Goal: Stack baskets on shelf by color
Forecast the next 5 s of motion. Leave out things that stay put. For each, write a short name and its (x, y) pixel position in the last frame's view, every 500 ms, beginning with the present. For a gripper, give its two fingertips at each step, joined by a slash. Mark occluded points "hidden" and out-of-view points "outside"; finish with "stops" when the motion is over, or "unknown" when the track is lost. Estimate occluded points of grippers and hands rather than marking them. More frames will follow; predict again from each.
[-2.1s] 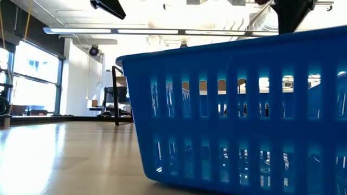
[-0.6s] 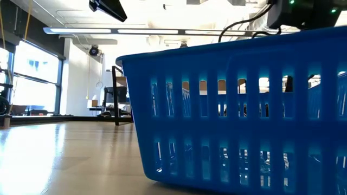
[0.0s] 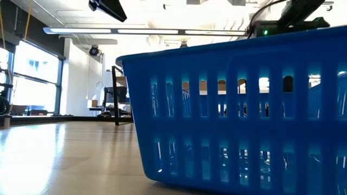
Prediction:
black slotted plastic basket: hidden hidden (272, 94) (262, 75) (245, 42) (217, 33) (194, 53) (197, 72) (189, 63) (181, 55) (175, 51)
robot's left gripper: (124, 21)/(126, 20) (124, 21)/(126, 20) (124, 21)/(126, 19) (124, 21)/(127, 19) (125, 24)/(130, 18) (130, 37)/(138, 31) (133, 47)/(142, 41) (135, 52)/(145, 47) (150, 56)/(160, 49) (149, 57)/(159, 51) (152, 58)/(156, 55)
robot's right gripper: (281, 111)/(282, 108) (289, 120)/(289, 120) (276, 102)/(276, 102) (266, 73)/(266, 73) (247, 40)/(247, 40) (229, 28)/(229, 28) (205, 66)/(205, 66) (199, 83)/(199, 83) (188, 70)/(188, 70) (183, 57)/(183, 57) (182, 55)/(182, 55)

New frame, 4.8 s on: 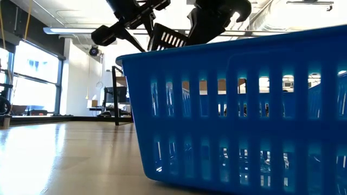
black slotted plastic basket: (176, 49) (173, 54) (169, 50) (165, 38) (165, 34) (165, 25) (163, 19) (169, 20) (177, 32) (179, 40) (178, 44)
robot's left gripper: (149, 57)/(158, 51) (156, 60)/(156, 59) (155, 59)/(156, 59) (154, 52)/(154, 52) (154, 41)/(154, 41) (154, 30)/(154, 30) (150, 24)/(150, 24) (151, 24)/(151, 24) (162, 42)/(162, 42) (162, 50)/(162, 50) (164, 55)/(164, 55)
robot's right gripper: (183, 55)/(183, 55) (183, 55)/(183, 55) (186, 53)/(185, 53) (214, 35)/(213, 39) (216, 29)/(216, 32) (212, 37)/(215, 40) (211, 47)/(215, 48) (214, 52)/(215, 53) stops

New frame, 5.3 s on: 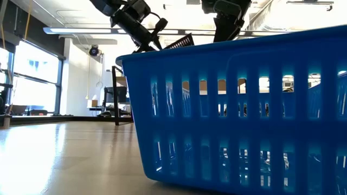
black slotted plastic basket: (178, 48) (178, 51) (183, 44) (181, 47) hidden (182, 56) (182, 56) (182, 56) (182, 56) (182, 55) hidden
robot's left gripper: (164, 56)/(164, 56) (163, 56)/(164, 55) (168, 51)/(169, 50) (165, 54)/(166, 54) (164, 55)/(166, 53) (167, 53)/(169, 51) stops

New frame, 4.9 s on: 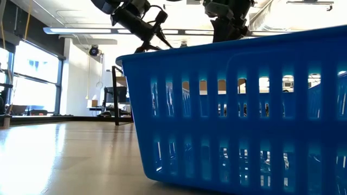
blue slotted plastic basket: (249, 111) (249, 111) (249, 111) (249, 111) (249, 111) (249, 111) (249, 111) (248, 112) (245, 113) (176, 96) (123, 69)
robot's left gripper: (166, 52)/(169, 47) (157, 42)/(160, 38) (148, 25)/(150, 21) (134, 16)/(135, 11) outside outside (125, 2)/outside (125, 2)/outside outside outside outside
robot's right gripper: (212, 53)/(218, 55) (210, 51)/(216, 54) (212, 39)/(217, 47) (230, 16)/(233, 30) outside/(276, 0) outside (304, 16)/(342, 32) (279, 88)/(319, 99) (283, 112)/(301, 116) (231, 103)/(232, 103) (174, 74)/(174, 74)

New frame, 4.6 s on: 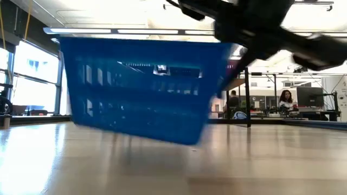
blue slotted plastic basket: (142, 87) (119, 65) (108, 53) (105, 46) (102, 36) (99, 26) (96, 23) (94, 20) (100, 22) (105, 21) (121, 10)
robot's left gripper: outside outside (104, 4)/outside (92, 4)/outside (70, 6)/outside (87, 12)/(67, 6) (82, 19)/(64, 14) (71, 15)/(70, 14) (71, 15)/(70, 15) (80, 6)/(80, 6) outside
robot's right gripper: (212, 95)/(212, 95) (168, 67)/(168, 67) (158, 57)/(158, 57) (158, 57)/(158, 57) (156, 54)/(156, 54) (148, 40)/(148, 40) (139, 29)/(139, 29) (139, 26)/(140, 27) (139, 21)/(149, 31) (153, 3)/(162, 14) outside

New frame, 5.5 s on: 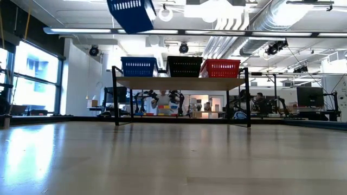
blue slotted plastic basket: (132, 10) (137, 33) (139, 46) (139, 52) (139, 57) (139, 61) (139, 64) stops
robot's left gripper: outside (132, 21)/(132, 21) (137, 40)/(137, 40) (133, 43)/(133, 43) (135, 50)/(135, 50) (135, 51)/(134, 50) (134, 43)/(133, 41) (114, 31)/(113, 25) (76, 26)/(73, 16) (25, 35)/(25, 24) outside
robot's right gripper: outside outside outside outside/(202, 1) outside/(203, 5) outside/(203, 5) outside/(203, 5) outside/(201, 5) outside/(202, 5) outside/(206, 5) outside/(208, 0)

